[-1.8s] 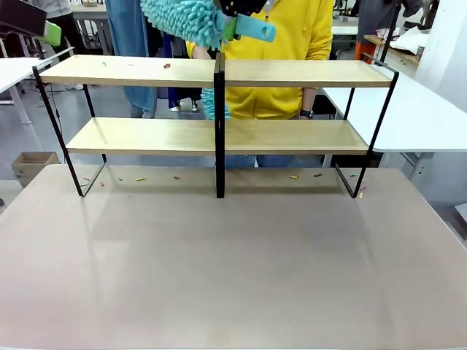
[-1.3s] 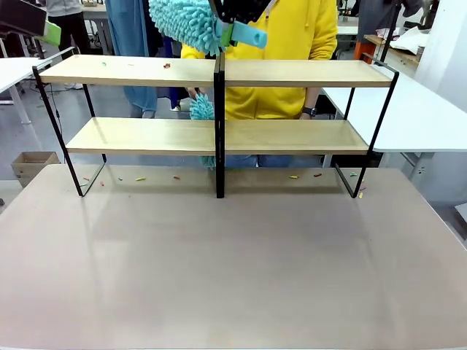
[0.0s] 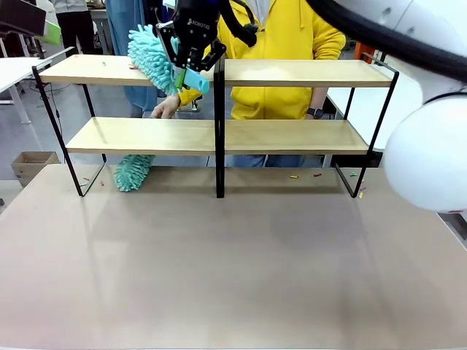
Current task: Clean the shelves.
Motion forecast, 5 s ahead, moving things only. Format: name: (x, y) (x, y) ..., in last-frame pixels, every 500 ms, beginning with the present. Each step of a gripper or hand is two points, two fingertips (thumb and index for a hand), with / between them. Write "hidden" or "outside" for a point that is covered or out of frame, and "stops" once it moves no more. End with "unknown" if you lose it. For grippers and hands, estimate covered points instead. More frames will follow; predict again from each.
turquoise microfiber duster: (162, 62) (150, 69) (144, 61) (150, 63) (150, 68) (147, 76) (158, 79) hidden hidden hidden hidden
turquoise microfiber duster: (140, 155) (113, 155) (96, 148) (135, 146) (182, 145) (203, 144) (208, 146) (214, 143) (227, 136) (240, 128) (259, 131)
small red scrap: (134, 68) (114, 74) (109, 74) (112, 74) hidden (136, 201) stops
thin yellow scrap: (130, 65) hidden hidden hidden hidden (145, 213) stops
small multicolored scraps: (102, 182) hidden (83, 182) stops
hand on the left: (163, 119)/(152, 119) (142, 117)/(131, 119) (137, 117)/(126, 117) (165, 118)/(153, 118) (194, 119)/(184, 121) (209, 126)/(201, 130) (208, 144)/(202, 151) (212, 142)/(206, 149) (224, 124)/(217, 129) (236, 106)/(228, 109) (256, 103)/(247, 106)
hand on the right: (302, 136)/(305, 145) (302, 136)/(305, 145) (302, 136)/(305, 145) (302, 138)/(305, 147) (300, 138)/(303, 147) (296, 143)/(299, 152) (286, 153)/(288, 161) (285, 153)/(286, 162) (290, 146)/(292, 155) (295, 140)/(298, 148) (299, 136)/(302, 145)
robot's right gripper: (188, 91)/(183, 90) (188, 103)/(183, 103) (187, 93)/(182, 93) (191, 93)/(187, 93) (196, 94)/(192, 94) (215, 97)/(212, 97) (233, 104)/(232, 103) (277, 47)/(275, 44) (312, 22)/(310, 17) outside outside

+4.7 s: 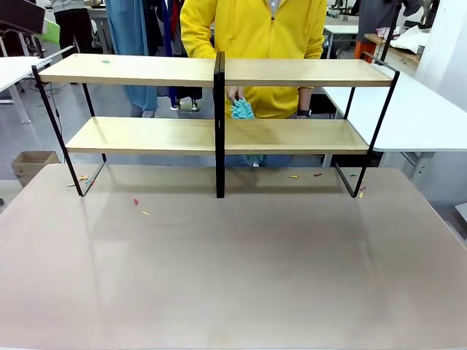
turquoise microfiber duster: hidden hidden hidden (269, 1) hidden (177, 13) (175, 16) (172, 20) (165, 33) (158, 46) (154, 56)
turquoise microfiber duster: (245, 125) (269, 136) (292, 146) (318, 152) (327, 151) (314, 143) hidden hidden hidden hidden (210, 149)
small yellow and red scraps: (306, 176) (312, 175) (318, 175) hidden hidden (347, 174) stops
hand on the left: (241, 98)/(232, 101) (265, 106)/(257, 109) (290, 114)/(281, 118) (310, 118)/(302, 122) (315, 117)/(307, 121) (298, 113)/(290, 117) (259, 131)/(253, 136) (216, 154)/(212, 162) (214, 154)/(210, 162) stops
hand on the right: (297, 137)/(300, 146) (301, 136)/(304, 144) (304, 134)/(307, 143) (308, 132)/(311, 141) (310, 133)/(313, 142) (309, 138)/(312, 146) (300, 142)/(303, 151) (290, 146)/(292, 155) (289, 149)/(289, 157) (287, 153)/(286, 159) (286, 154)/(284, 160)
robot's right gripper: outside outside outside outside outside (220, 35)/(216, 34) (217, 51)/(213, 51) (216, 52)/(213, 51) (199, 70)/(195, 70) (198, 82)/(194, 82) (204, 86)/(200, 87)

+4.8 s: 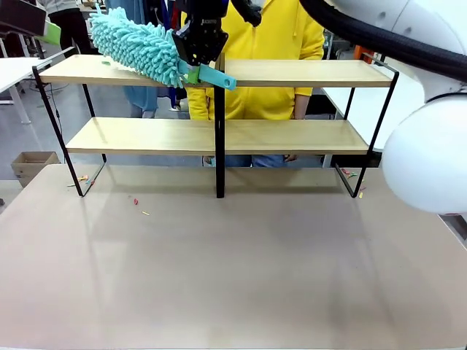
turquoise microfiber duster: (153, 54) (156, 59) (149, 57) (135, 50) (133, 45) (139, 41) (144, 39) (146, 38) (149, 37) (149, 31) (152, 33)
robot's right gripper: (201, 84)/(197, 84) (207, 89)/(203, 91) (204, 89)/(200, 90) (196, 84)/(194, 85) (197, 71)/(195, 73) (196, 72)/(193, 73) (199, 75)/(196, 76) (204, 81)/(201, 83) (206, 71)/(203, 74) (209, 55)/(207, 58) (217, 46)/(215, 50)

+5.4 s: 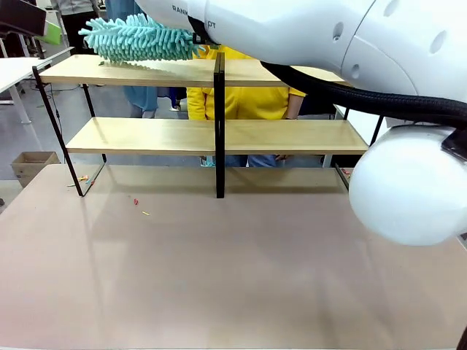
turquoise microfiber duster: (155, 42) (140, 41) (125, 41) (118, 44) (166, 34) (215, 4) (306, 55) (310, 86) (358, 51) (452, 10) hidden
turquoise microfiber duster: (209, 149) (209, 149) (209, 149) (209, 149) (209, 149) (209, 149) (212, 149) (219, 149) (225, 149) stops
small green scrap: (101, 63) (100, 128) (98, 193) (96, 245) stops
hand on the right: (279, 154)/(277, 160) (279, 154)/(277, 160) (279, 154)/(277, 160) (279, 154)/(277, 160) (279, 154)/(277, 160) (280, 153)/(279, 158) (285, 149)/(285, 156) (291, 149)/(291, 155) (297, 150)/(296, 156) stops
robot's right gripper: (220, 45)/(219, 49) (218, 46)/(217, 51) (191, 49)/(191, 52) (202, 57)/(202, 60) (246, 50)/(245, 53) (307, 16)/(306, 13) (384, 78)/(385, 73) (379, 115)/(379, 111) (439, 92)/(441, 87) outside outside

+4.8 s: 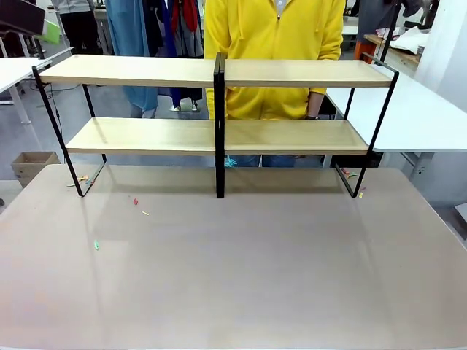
turquoise microfiber duster: hidden hidden hidden hidden (432, 56) (381, 166) (367, 232) (369, 233) (357, 256) (353, 265) (352, 267)
robot's left gripper: (56, 37)/outside (57, 38)/(0, 25) (57, 38)/(0, 25) (57, 37)/(0, 25) (97, 135)/(70, 139) (70, 184)/(72, 212) (83, 216)/(85, 246) (78, 209)/(80, 238) stops
robot's right gripper: outside outside outside outside (466, 174)/outside (419, 232)/(418, 232) (451, 267)/(453, 268) (451, 255)/(453, 256) (443, 221)/(450, 220) outside (438, 186)/(446, 142)

